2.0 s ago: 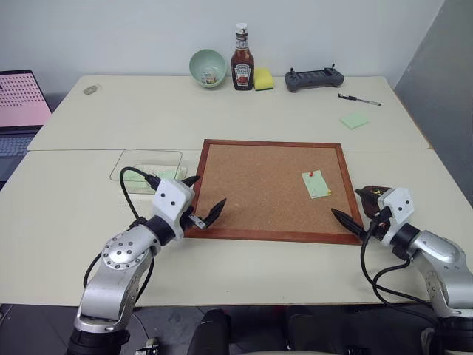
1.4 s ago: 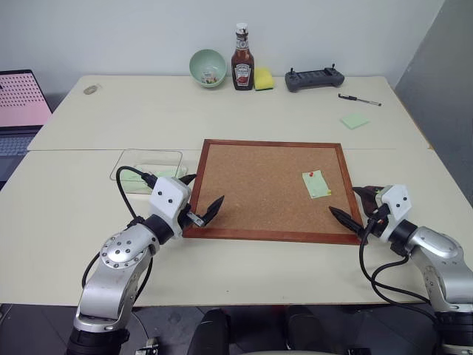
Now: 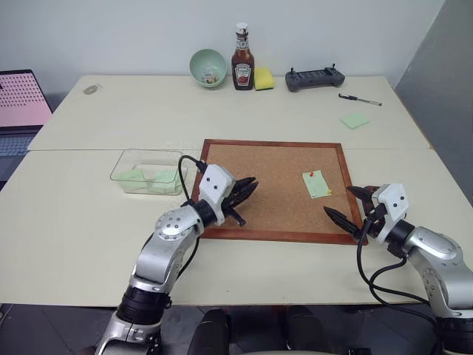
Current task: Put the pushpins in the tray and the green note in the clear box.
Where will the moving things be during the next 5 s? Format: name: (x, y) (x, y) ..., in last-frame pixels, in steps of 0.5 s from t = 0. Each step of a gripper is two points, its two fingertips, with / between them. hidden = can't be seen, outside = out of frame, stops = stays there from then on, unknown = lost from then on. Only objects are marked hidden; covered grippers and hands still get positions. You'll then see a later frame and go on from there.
red pushpin: (311, 175) (311, 175) (311, 175) (311, 175) (311, 171) (311, 166) (350, 168) (384, 194) (384, 200) hidden hidden
left gripper: (256, 177)/(259, 182) (260, 184)/(263, 187) (265, 190)/(267, 193) (269, 196)/(271, 197) (269, 196)/(270, 197) (268, 196)/(270, 197) (270, 198)/(271, 199) stops
right gripper: (324, 206)/(347, 188) (315, 197)/(335, 182) (307, 187)/(323, 175) (302, 177)/(313, 171) (305, 171)/(312, 167) (308, 165)/(311, 163) (347, 168)/(350, 165) (381, 196)/(384, 192) (381, 209)/(389, 196) (345, 192)/(358, 180) (328, 194)/(337, 185)

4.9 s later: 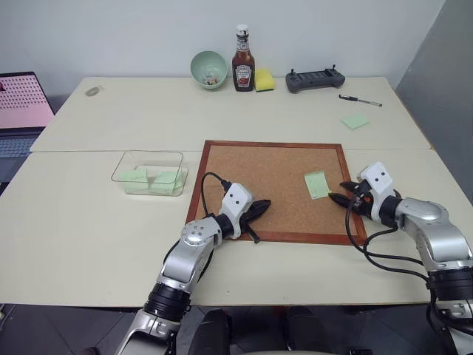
yellow pushpin: (330, 192) (328, 192) (331, 184) (370, 194) (388, 204) (390, 203) hidden hidden (388, 203) hidden hidden
right gripper: (328, 195)/(339, 184) (326, 193)/(330, 188) (329, 183)/(332, 180) (368, 195)/(370, 192) (384, 208)/(387, 201) (381, 209)/(390, 197) (379, 209)/(388, 196) (354, 198)/(365, 183) (315, 204)/(325, 190) (308, 200)/(314, 193) (310, 197)/(313, 192)

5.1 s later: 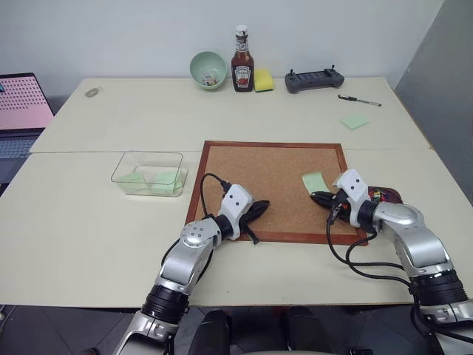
white pushpin: (313, 194) (310, 182) (307, 183) (302, 184) (300, 184) (301, 185) (301, 184) (309, 169) (331, 170) (389, 197) (383, 206)
green paper note: (316, 185) (312, 171) (307, 172) (303, 170) (302, 171) (307, 169) (305, 169) (298, 169) (297, 174) (295, 182) (291, 177)
left gripper: (268, 200)/(270, 202) (266, 193)/(271, 197) (271, 180)/(282, 185) (291, 174)/(305, 175) (307, 167)/(309, 169) (307, 169)/(310, 170) (305, 168)/(307, 169) (300, 172)/(302, 173) (298, 173)/(300, 175) (296, 181)/(299, 182) (292, 176)/(294, 177)
right gripper: (310, 196)/(313, 192) (307, 184)/(310, 180) (304, 185)/(307, 181) (299, 186)/(302, 182) (296, 186)/(299, 182) (297, 186)/(300, 183) (296, 186)/(299, 182) (305, 171)/(308, 167) (327, 172)/(330, 168) (385, 199)/(389, 194) (378, 208)/(386, 196)

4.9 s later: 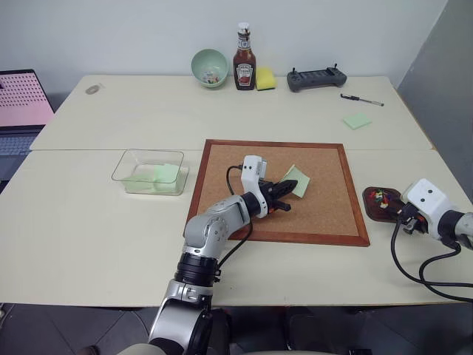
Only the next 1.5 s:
green paper note: (295, 181) (276, 160) (140, 140) (143, 169)
left gripper: (296, 180)/(299, 181) (276, 160)/(278, 161) (141, 138)/(143, 141) (126, 152)/(138, 155)
right gripper: (383, 210)/(389, 200) (357, 197)/(372, 177) (267, 192)/(273, 166) (257, 195)/(262, 169)

